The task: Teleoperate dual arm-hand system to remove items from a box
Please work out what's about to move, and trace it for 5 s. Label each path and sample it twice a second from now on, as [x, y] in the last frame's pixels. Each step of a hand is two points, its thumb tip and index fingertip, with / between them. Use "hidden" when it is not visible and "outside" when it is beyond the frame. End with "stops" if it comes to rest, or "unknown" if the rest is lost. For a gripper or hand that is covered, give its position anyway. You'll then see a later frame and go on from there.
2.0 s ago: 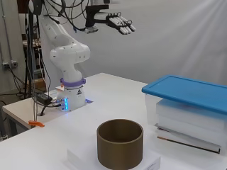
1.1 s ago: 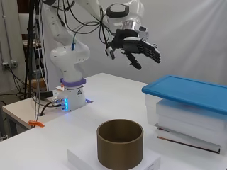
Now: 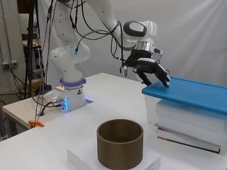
blue plastic lid: [196, 94] [199, 94] [202, 94] [203, 93] [205, 94] [208, 95] [209, 95] [210, 95] [212, 94] [213, 94] [214, 93]
clear plastic storage box: [192, 115] [192, 115] [192, 115] [192, 115] [192, 115] [192, 115] [193, 115] [195, 115] stops
five-fingered robot hand: [151, 85]/[169, 82] [153, 78]/[168, 77] [156, 71]/[167, 71] [156, 78]/[166, 78] [161, 83]/[171, 82] [170, 77]/[180, 76] [167, 74]/[176, 73] [155, 83]/[165, 82] [155, 85]/[165, 84] [163, 81]/[172, 80] [171, 78]/[178, 77]

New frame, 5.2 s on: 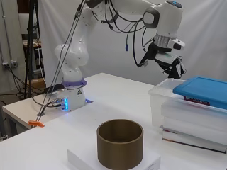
blue plastic lid: [215, 93] [217, 94] [219, 94] [221, 94] [223, 93] hidden hidden hidden hidden hidden hidden
red snack bag: [197, 99] [197, 99] [197, 99] [197, 98] [198, 97] [199, 96] [199, 96] [200, 96] [201, 96] [199, 96] [193, 96]
five-fingered robot hand: [174, 76]/[181, 76] [180, 82]/[188, 81] [185, 88]/[194, 86] [197, 92]/[206, 91] [204, 92]/[213, 92] [189, 81]/[196, 82] [188, 77]/[200, 83] [190, 75]/[206, 86] [196, 80]/[215, 91] [193, 84]/[214, 96] [186, 88]/[203, 97]

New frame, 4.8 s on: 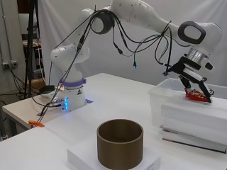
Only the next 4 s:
red snack bag: [197, 96] [187, 95] [188, 85] [171, 64] [114, 84] [105, 103] [111, 118] [118, 131] [123, 142]
five-fingered robot hand: [188, 87]/[209, 99] [184, 90]/[194, 94] [183, 78]/[191, 81] [166, 57]/[174, 59] [112, 78]/[119, 79] [104, 97]/[111, 99] [119, 87]/[129, 88] [138, 70]/[149, 69] [153, 57]/[165, 54]

